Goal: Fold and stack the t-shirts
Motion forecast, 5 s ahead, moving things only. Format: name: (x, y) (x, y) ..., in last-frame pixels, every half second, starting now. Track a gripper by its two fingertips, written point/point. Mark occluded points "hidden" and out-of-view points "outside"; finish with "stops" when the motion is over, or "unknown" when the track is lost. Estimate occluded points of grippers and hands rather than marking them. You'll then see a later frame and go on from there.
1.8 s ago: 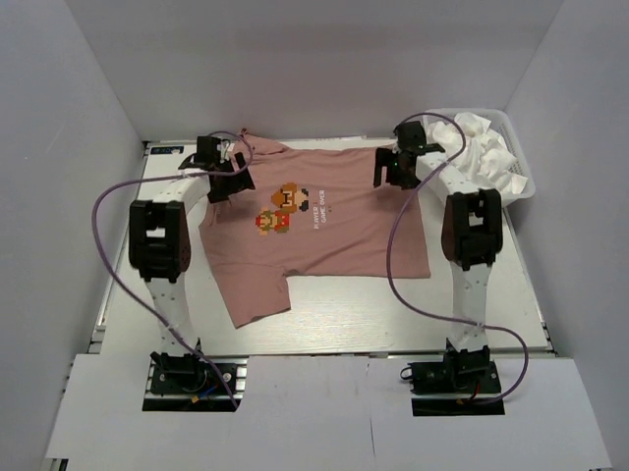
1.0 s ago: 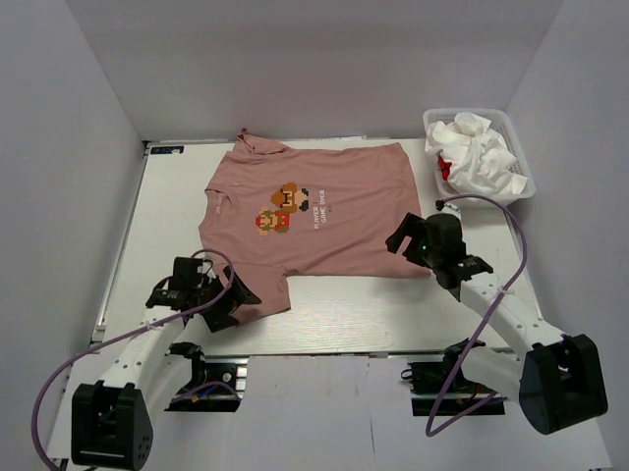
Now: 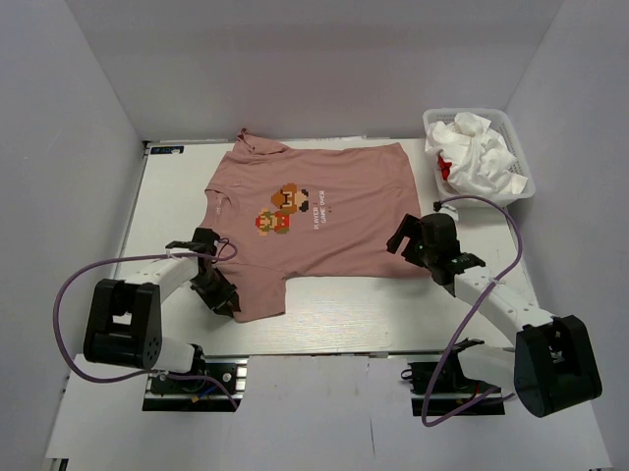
pink printed t-shirt: (310, 220) (309, 220) (309, 220) (309, 217) (308, 207) (308, 199) (309, 190) (309, 191) (309, 196) (302, 229) (301, 238)
robot's left gripper: (232, 315)/(238, 310) (234, 310)/(234, 310) (235, 309)/(235, 309) (249, 271)/(249, 271) (256, 218)/(256, 218) (245, 189)/(245, 189) (231, 184)/(234, 180) (221, 196)/(239, 175) (226, 228)/(243, 207) (213, 270)/(232, 247) (200, 269)/(219, 243)
robot's right gripper: (389, 242)/(415, 253) (402, 259)/(428, 273) (410, 270)/(423, 277) (408, 259)/(408, 259) (397, 220)/(397, 220) (406, 192)/(406, 192) (409, 184)/(409, 184) (383, 182)/(408, 191) (375, 214)/(400, 222) (393, 255)/(419, 266) (355, 245)/(383, 243)

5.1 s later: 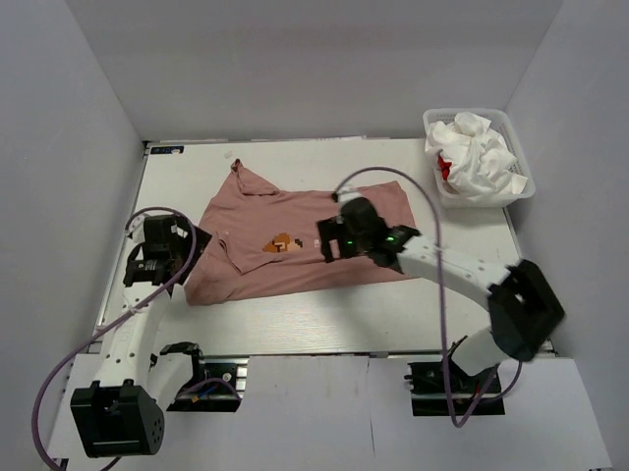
robot's left gripper: (190, 265)/(207, 237) (185, 285)/(193, 253) (196, 284)/(202, 254) (197, 288)/(203, 258) (197, 288)/(203, 258) (196, 289)/(204, 259) (194, 292)/(203, 262) (188, 278)/(203, 249) (202, 184)/(226, 168) (215, 173)/(240, 166) (228, 171)/(236, 169)
robot's right gripper: (322, 250)/(349, 240) (241, 267)/(262, 245) (242, 264)/(259, 246) (254, 248)/(255, 246) (270, 231)/(274, 228) (245, 247)/(266, 228) (243, 270)/(260, 252) (282, 225)/(306, 215) (340, 177)/(368, 176) (369, 179)/(396, 180) (368, 170)/(394, 174)

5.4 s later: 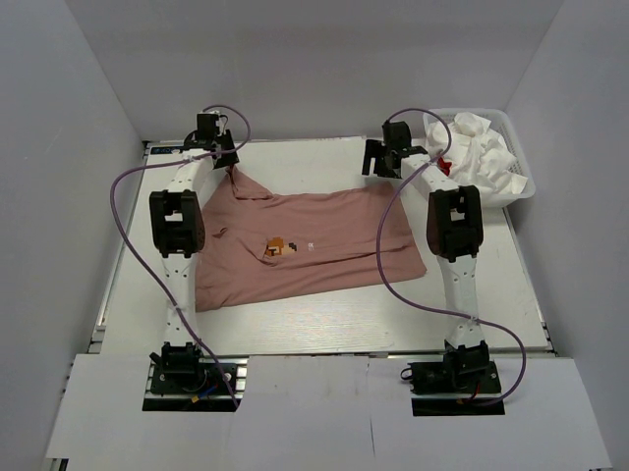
pink printed t-shirt: (296, 244) (296, 244) (296, 245) (296, 251) (298, 259) (298, 259) (298, 258) (300, 249) (297, 247) (292, 246) (288, 241)
robot's left gripper: (225, 164)/(236, 161) (228, 169)/(228, 169) (221, 175)/(221, 175) (210, 221)/(210, 221) (205, 261)/(205, 261) (197, 284)/(219, 259) (220, 258)/(239, 236) (220, 248)/(238, 227) (216, 246)/(235, 224) (209, 247)/(229, 225) (205, 244)/(226, 224)
robot's right gripper: (366, 172)/(391, 175) (373, 178)/(391, 180) (384, 187)/(384, 187) (390, 192)/(390, 192) (398, 200)/(398, 200) (391, 205)/(408, 206) (387, 218)/(403, 218) (414, 210)/(414, 210) (405, 193)/(405, 193) (408, 202)/(417, 205) (364, 208)/(386, 209)

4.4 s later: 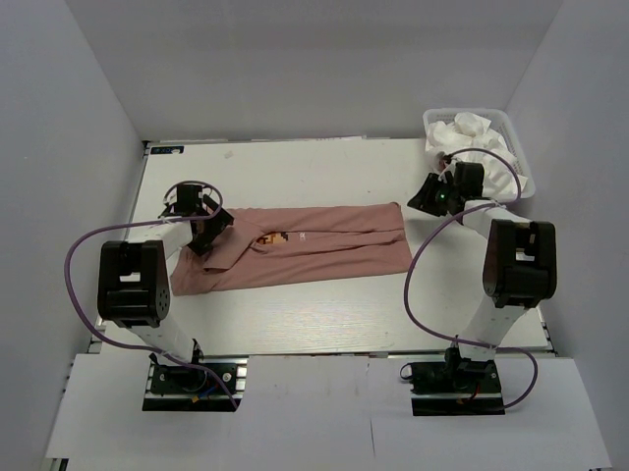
pink printed t-shirt: (293, 247) (288, 242) (289, 227) (293, 230) (309, 241) (312, 242) (312, 242) (312, 242) (312, 239) (312, 234) (313, 229)
robot's left gripper: (209, 247)/(229, 225) (205, 246)/(226, 226) (210, 206)/(231, 189) (288, 156)/(302, 145) (323, 164)/(339, 155) (269, 114)/(295, 104) (260, 253)/(280, 244) (257, 327)/(278, 314) (263, 342)/(279, 330) (266, 331)/(266, 331) (272, 291)/(272, 291)
robot's right gripper: (409, 203)/(416, 205) (371, 205)/(393, 207) (355, 217)/(379, 218) (306, 317)/(326, 303) (312, 347)/(329, 327) (317, 333)/(337, 310) (335, 331)/(361, 313) (335, 352)/(355, 334) (334, 344)/(350, 332) (335, 334)/(335, 334) (336, 304)/(336, 304)

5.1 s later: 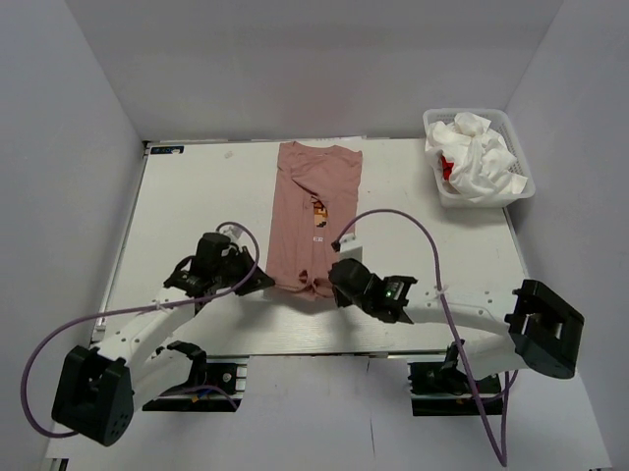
pink printed t-shirt: (313, 223) (313, 210) (314, 203) (314, 201) (314, 201) (314, 201) (314, 211) (313, 222) (304, 232) (305, 227) (305, 224)
robot's left gripper: (273, 281)/(273, 281) (285, 220)/(285, 220) (290, 194)/(290, 194) (271, 185)/(295, 175) (253, 247)/(278, 237) (263, 249)/(280, 242) (275, 248)/(275, 248) (269, 251)/(269, 251) (261, 215)/(261, 215) (263, 194)/(263, 194) (266, 190)/(266, 190)
robot's right gripper: (335, 288)/(335, 288) (339, 230)/(339, 230) (345, 204)/(345, 204) (328, 196)/(356, 193) (336, 251)/(362, 250) (339, 250)/(362, 253) (345, 253)/(345, 253) (351, 268)/(351, 268) (352, 233)/(352, 233) (351, 202)/(351, 202) (346, 196)/(346, 196)

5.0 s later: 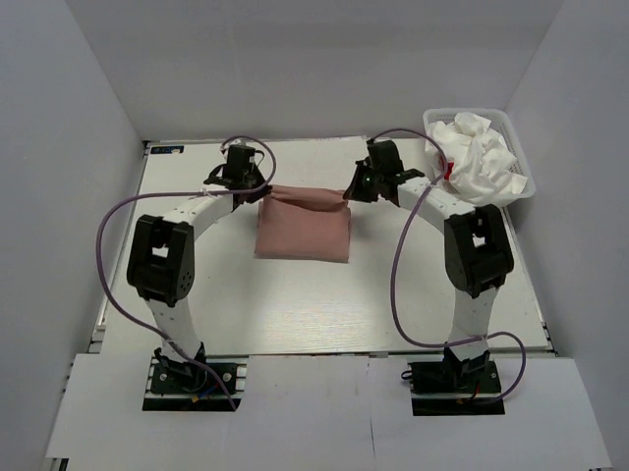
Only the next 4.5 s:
pink printed t-shirt: (305, 224) (304, 225) (304, 225) (304, 225) (302, 224) (296, 222) (261, 206) (210, 184) (189, 175) (189, 175)
robot's left gripper: (266, 190)/(267, 190) (257, 188)/(281, 175) (273, 219)/(294, 207) (268, 215)/(291, 206) (253, 223)/(280, 220) (270, 214)/(270, 214) (216, 189)/(216, 189) (169, 174)/(169, 174) (138, 163)/(163, 165) (184, 176)/(214, 167)
robot's right gripper: (345, 196)/(345, 196) (329, 190)/(351, 196) (323, 213)/(343, 219) (332, 214)/(353, 215) (346, 266)/(366, 260) (353, 269)/(375, 263) stops

